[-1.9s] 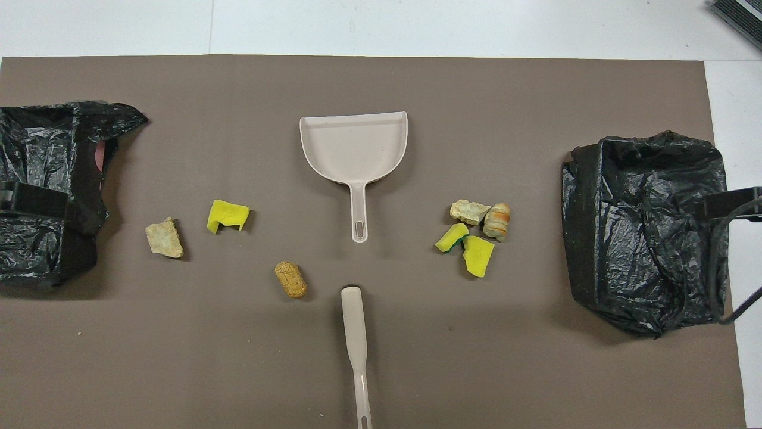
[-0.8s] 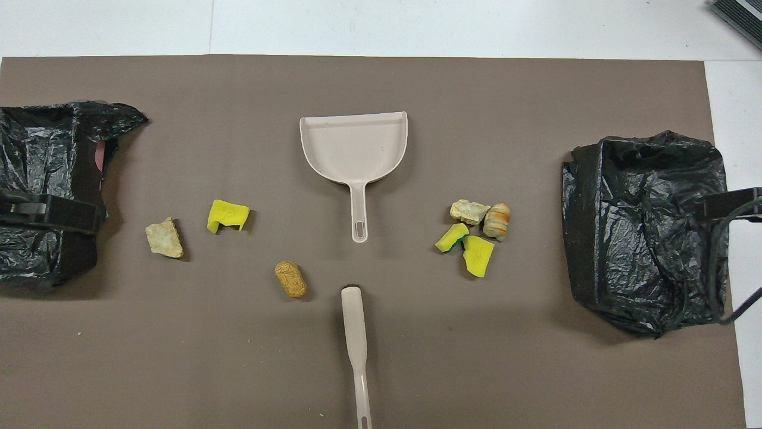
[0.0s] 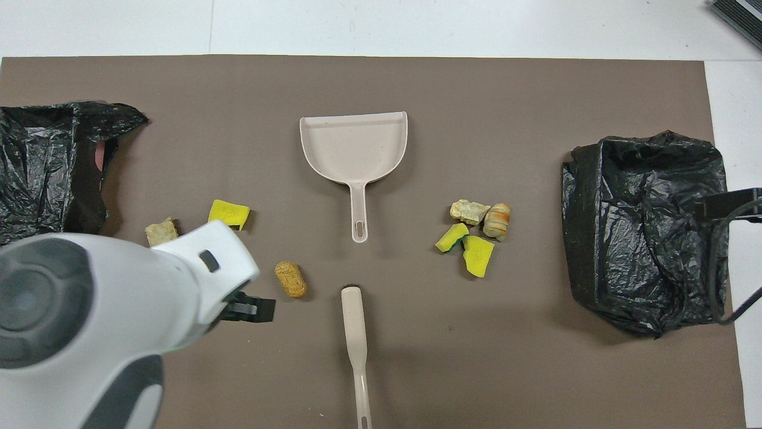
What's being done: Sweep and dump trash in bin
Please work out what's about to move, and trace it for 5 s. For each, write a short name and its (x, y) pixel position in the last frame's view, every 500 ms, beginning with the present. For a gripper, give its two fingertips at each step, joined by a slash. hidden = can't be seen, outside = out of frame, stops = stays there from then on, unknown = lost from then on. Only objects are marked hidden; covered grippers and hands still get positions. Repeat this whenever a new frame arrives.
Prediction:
beige hand brush: (357, 354) (357, 354) (357, 354) (357, 354) (359, 354) (294, 310) (180, 256) (114, 240) (115, 248) (123, 254) (139, 256)
robot's left gripper: (253, 303)/(189, 295) (352, 359)/(298, 354) (374, 384)/(327, 384) (372, 391)/(343, 391) (362, 389)/(349, 389) (294, 336)/(280, 336) (186, 290)/(171, 292) (106, 272)/(91, 274) (120, 285)/(106, 287) (131, 289)/(117, 290) (169, 291)/(156, 290)
robot's right gripper: outside/(699, 214) outside/(699, 214) outside/(699, 215) outside/(698, 215) (737, 215)/(670, 217) (647, 214)/(583, 217) (495, 199)/(441, 195) (398, 195)/(351, 188) (379, 202)/(335, 201) (376, 207)/(342, 209) (367, 209)/(352, 210)

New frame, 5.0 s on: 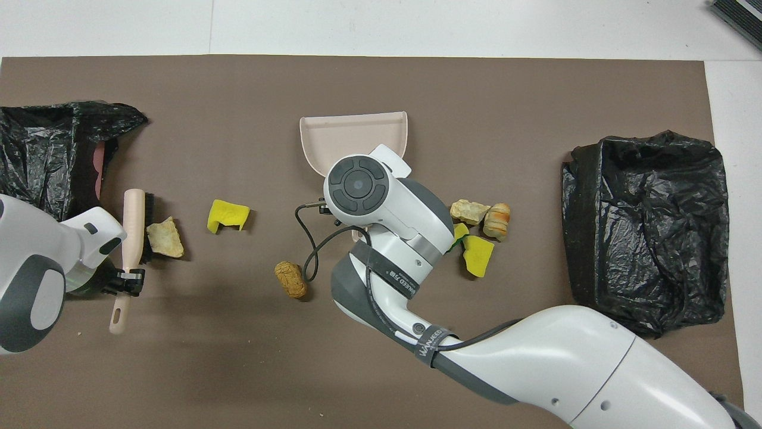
beige dustpan: (355, 155) (355, 175) (366, 233) (361, 278) (352, 294) stops
beige hand brush: (131, 255) (195, 265) (193, 264) (194, 262) (221, 268) (272, 285) (289, 284) (287, 254) (278, 223) (265, 216) (267, 244)
pale bread chunk: (166, 238) (229, 256) (230, 259) (230, 259) (252, 265) hidden hidden hidden (350, 321) stops
notched yellow sponge piece: (227, 214) (243, 214) (245, 214) (245, 214) (267, 212) (303, 213) (316, 213) (316, 213) (316, 213) (319, 218) (326, 232)
golden-brown nugget: (290, 279) (290, 279) (290, 279) (290, 279) (290, 279) (308, 278) (318, 279) (326, 284) (332, 284) stops
robot's left gripper: (164, 291)/(151, 290) (194, 303)/(181, 301) (190, 295)/(177, 295) (188, 295)/(175, 294) (209, 299)/(197, 296) (270, 324)/(258, 320) (304, 340)/(291, 337) (315, 314)/(302, 312) (264, 254)/(252, 249) (246, 243)/(237, 236) (250, 285)/(243, 275)
robot's right gripper: (367, 208)/(353, 209) (386, 219)/(371, 226) (422, 279)/(413, 294) (430, 307)/(425, 322) (413, 308)/(408, 323) (413, 311)/(408, 326) (414, 311)/(408, 326) (414, 311)/(408, 326) (414, 312)/(407, 326) stops

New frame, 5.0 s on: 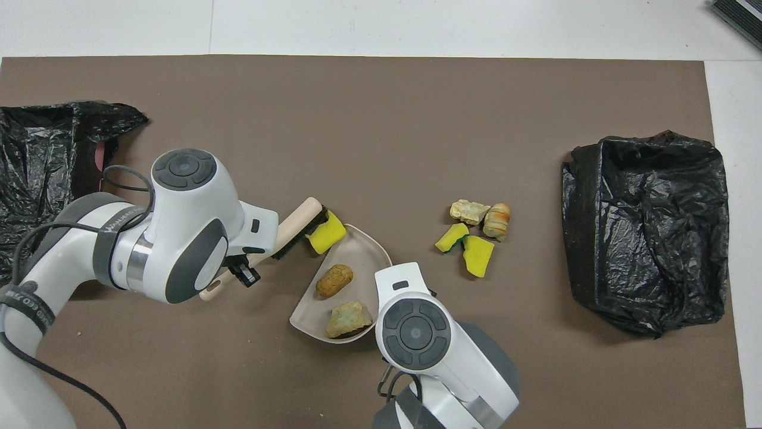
beige dustpan: (352, 292) (352, 292) (352, 292) (358, 288) (422, 276) (611, 241) (699, 240) (711, 244) (712, 247) (665, 234) (544, 206)
beige hand brush: (267, 245) (295, 266) (282, 266) (258, 273) (276, 293) (330, 349) (349, 368) stops
pale bread chunk: (348, 318) (348, 318) (348, 318) (355, 316) (417, 305) (597, 278) (656, 275) (646, 278) (641, 278) hidden hidden
notched yellow sponge piece: (326, 234) (347, 258) (350, 255) (354, 252) (412, 240) (588, 209) (656, 210) (640, 219) (629, 222) stops
golden-brown nugget: (335, 280) (337, 287) (338, 288) (343, 286) (400, 275) (579, 249) (621, 247) (614, 263) (613, 269) stops
robot's left gripper: (253, 287)/(246, 277) (272, 303)/(263, 293) (268, 303)/(255, 297) (266, 313)/(252, 313) (295, 344)/(281, 345) (348, 397)/(335, 397) (357, 408)/(344, 408) (362, 407)/(339, 408) (361, 367)/(314, 363) (265, 269)/(213, 260) (157, 225)/(92, 212)
robot's right gripper: (412, 317)/(404, 331) (412, 317)/(404, 331) (412, 317)/(404, 331) (428, 309)/(421, 324) (573, 260)/(567, 277) (752, 252)/(747, 270) outside outside outside outside (575, 263)/(557, 273)

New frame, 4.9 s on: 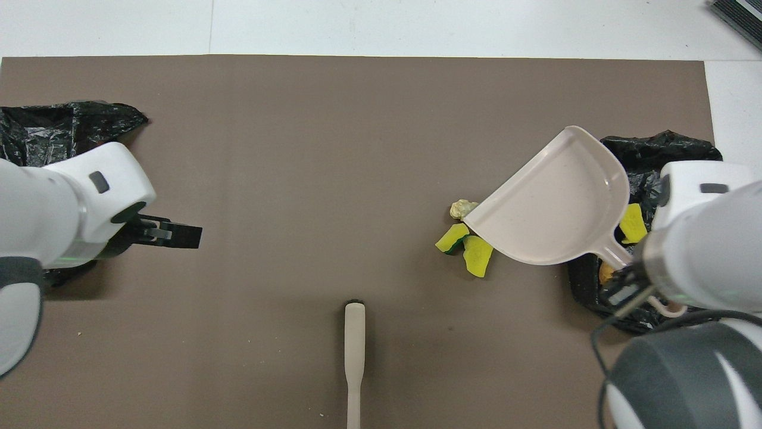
beige dustpan: (561, 209) (489, 196) (360, 152) (349, 155) stops
beige hand brush: (355, 367) (355, 367) (355, 367) (355, 367) (355, 367) (355, 367) (355, 367) (355, 367) (355, 367) (365, 362) (388, 352)
robot's left gripper: (181, 230)/(119, 219) (94, 215)/(22, 202) (83, 207)/(11, 195) (75, 207)/(2, 196) (79, 209)/(6, 197) (117, 197)/(46, 182) (242, 175)/(184, 162) (324, 197)/(275, 189) (357, 209)/(313, 206) (360, 215)/(324, 213) (344, 211)/(330, 210)
robot's right gripper: (616, 265)/(599, 277) (440, 251)/(423, 253) (365, 209)/(349, 209) (353, 206)/(338, 206) (366, 212)/(321, 212) (367, 285)/(316, 286) (375, 382)/(325, 384) (382, 409)/(336, 413) (376, 412)/(341, 416) (360, 410)/(348, 412) (406, 395)/(392, 397)

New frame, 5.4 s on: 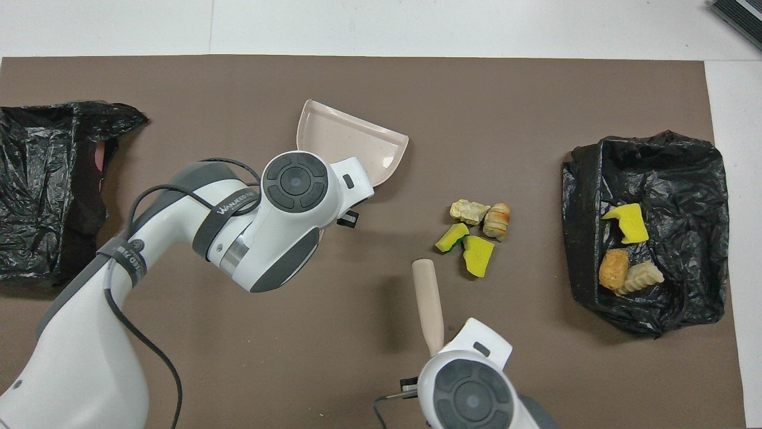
beige dustpan: (345, 156) (338, 168) (344, 198) (353, 225) (354, 240) (354, 246) (355, 248) (357, 258) (360, 269) (359, 273) (350, 265)
beige hand brush: (435, 335) (495, 291) (538, 249) (531, 245) (468, 263) (412, 271) (447, 279) (453, 296) (434, 307) (401, 303) (417, 312)
small pale crumbly food piece: (469, 211) (469, 211) (469, 211) (466, 212) (425, 209) (388, 202) (385, 215) (390, 230) (388, 241) (365, 242) (355, 234)
orange-striped bread roll: (497, 220) (497, 220) (497, 220) (495, 223) (436, 244) (380, 261) (373, 264) (373, 275) (368, 287) (348, 292) (338, 284)
yellow-green sponge wedge: (451, 237) (451, 237) (451, 237) (451, 237) (396, 236) (347, 230) (344, 227) (348, 236) (350, 248) (341, 262) (331, 253)
yellow sponge chunk: (477, 255) (477, 255) (477, 255) (477, 255) (448, 273) hidden (432, 288) (425, 290) (407, 291) (371, 288) (367, 284)
robot's left gripper: (315, 214)/(301, 207) (283, 218)/(273, 206) (279, 231)/(275, 216) (283, 257)/(281, 242) (281, 274)/(277, 252) (282, 268)/(279, 253) (283, 268)/(280, 253) (280, 267)/(280, 252) (284, 275)/(285, 259) (282, 279)/(283, 263) (266, 267)/(267, 251)
robot's right gripper: (470, 363)/(456, 365) (558, 296)/(544, 299) (562, 269)/(550, 274) (534, 282)/(522, 286) (467, 306)/(456, 309) (411, 312)/(400, 314) (463, 324)/(450, 327) (502, 350)/(488, 353) (437, 348)/(425, 349) (408, 348)/(396, 350) (441, 361)/(428, 364)

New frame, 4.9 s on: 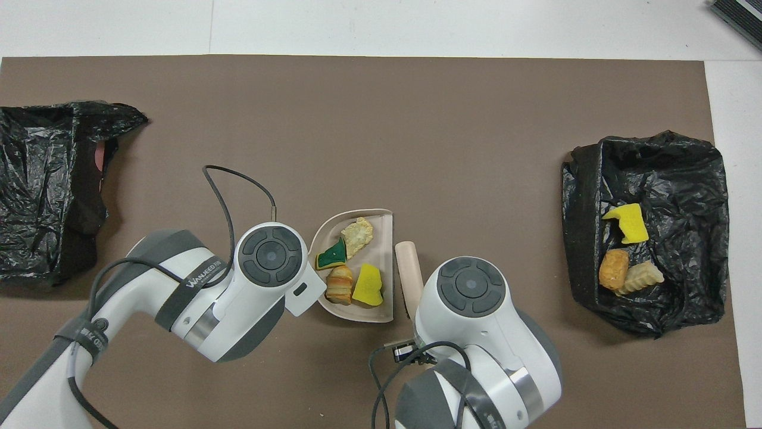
beige dustpan: (351, 266) (334, 258) (265, 244) (118, 221) hidden hidden hidden hidden (50, 168) (99, 161) (144, 151)
beige hand brush: (416, 310) (421, 320) (391, 343) (368, 358) stops
small pale crumbly food piece: (356, 235) (341, 228) (276, 213) (129, 188) hidden hidden (2, 176) hidden hidden hidden hidden
orange-striped bread roll: (339, 285) (323, 278) (255, 265) (116, 247) hidden hidden hidden (12, 192) stops
yellow-green sponge wedge: (332, 254) (316, 247) (248, 232) (99, 215) hidden hidden hidden hidden hidden hidden hidden
yellow sponge chunk: (368, 285) (351, 279) (282, 267) (142, 246) hidden hidden (8, 226) (14, 234) stops
robot's left gripper: (271, 270)/(271, 255) (230, 252)/(232, 236) (135, 238)/(137, 221) outside outside outside outside outside outside (79, 199)/(65, 184) (240, 204)/(223, 197)
robot's right gripper: (434, 355)/(420, 358) (423, 382)/(409, 384) (375, 401)/(361, 403) (376, 402)/(362, 403) (381, 400)/(359, 402) (410, 337)/(363, 338) (511, 245)/(463, 245) (630, 207)/(576, 207) (736, 212)/(672, 214) stops

